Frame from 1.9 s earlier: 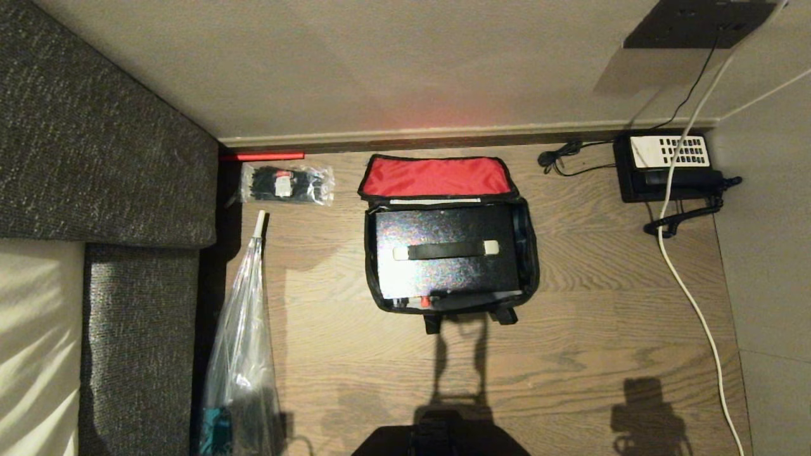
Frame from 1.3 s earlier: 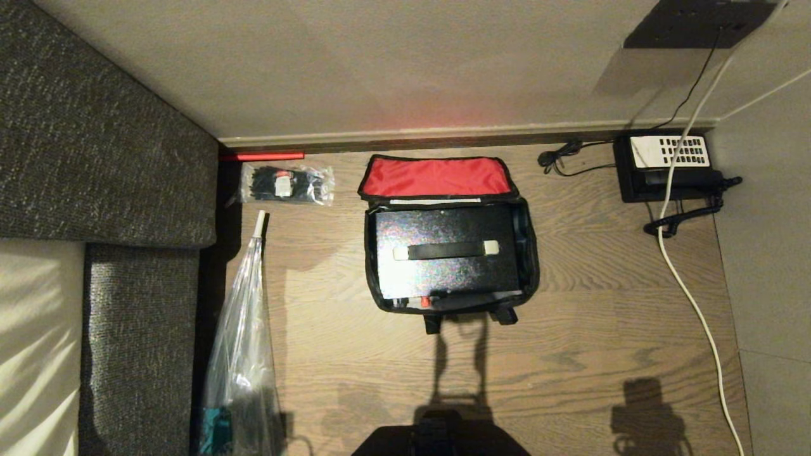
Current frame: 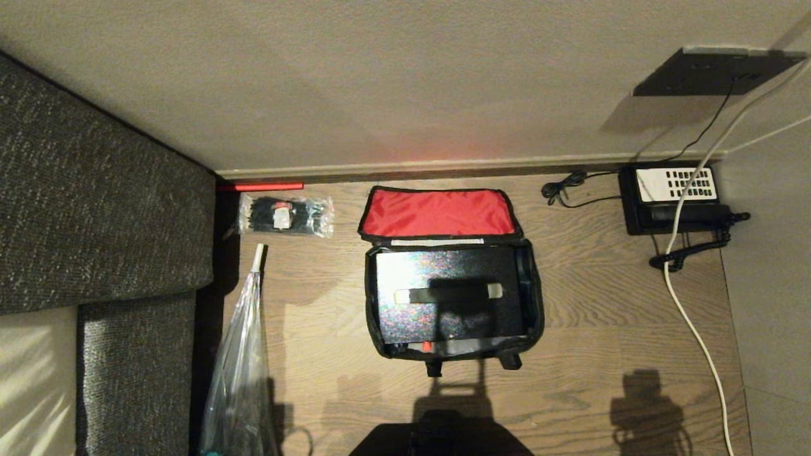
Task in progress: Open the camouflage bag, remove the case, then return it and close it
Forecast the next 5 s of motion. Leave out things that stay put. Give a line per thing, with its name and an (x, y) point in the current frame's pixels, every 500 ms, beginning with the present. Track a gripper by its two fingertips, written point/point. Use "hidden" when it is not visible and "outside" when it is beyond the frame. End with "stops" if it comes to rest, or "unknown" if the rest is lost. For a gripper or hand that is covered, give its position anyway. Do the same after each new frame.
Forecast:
camouflage bag with red-lined lid: (452, 275) (452, 275) (454, 264) (455, 259) stops
robot's right gripper: outside outside outside outside outside outside (797, 352)/(798, 352) (582, 193)/(588, 203) (548, 157)/(557, 191) (535, 131)/(537, 175) (529, 132)/(529, 178)

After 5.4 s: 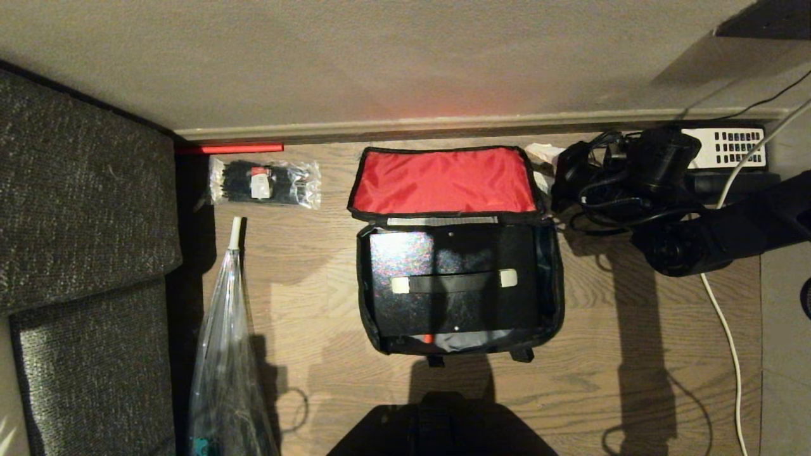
camouflage bag with red-lined lid: (456, 252) (456, 247) (457, 241) (457, 232) (454, 265) (449, 278) stops
robot's right gripper: (529, 139)/(528, 161) (533, 149)/(532, 151) (546, 146)/(546, 148) (556, 198)/(555, 199) (566, 237)/(566, 237) (571, 278)/(569, 275) (578, 331)/(577, 315) (609, 402)/(606, 363) (667, 392)/(667, 391) outside outside

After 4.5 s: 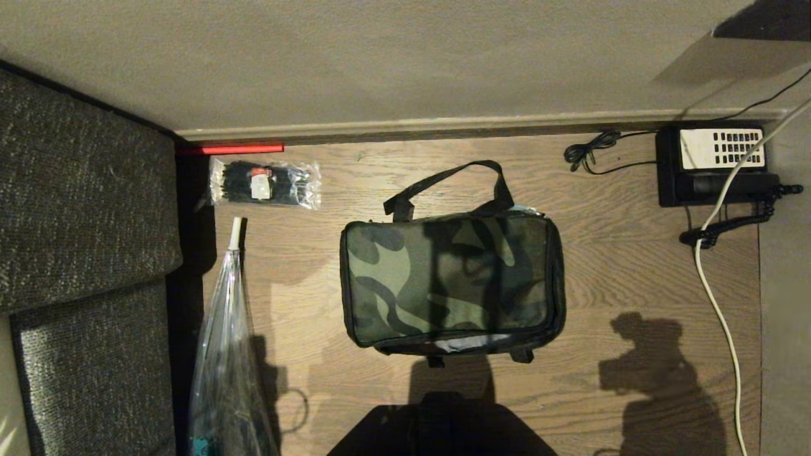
camouflage bag with red-lined lid: (452, 281) (452, 281) (452, 281) (452, 286) (449, 295) (447, 306) (446, 317) (445, 331) (444, 345) (442, 360) (442, 377)

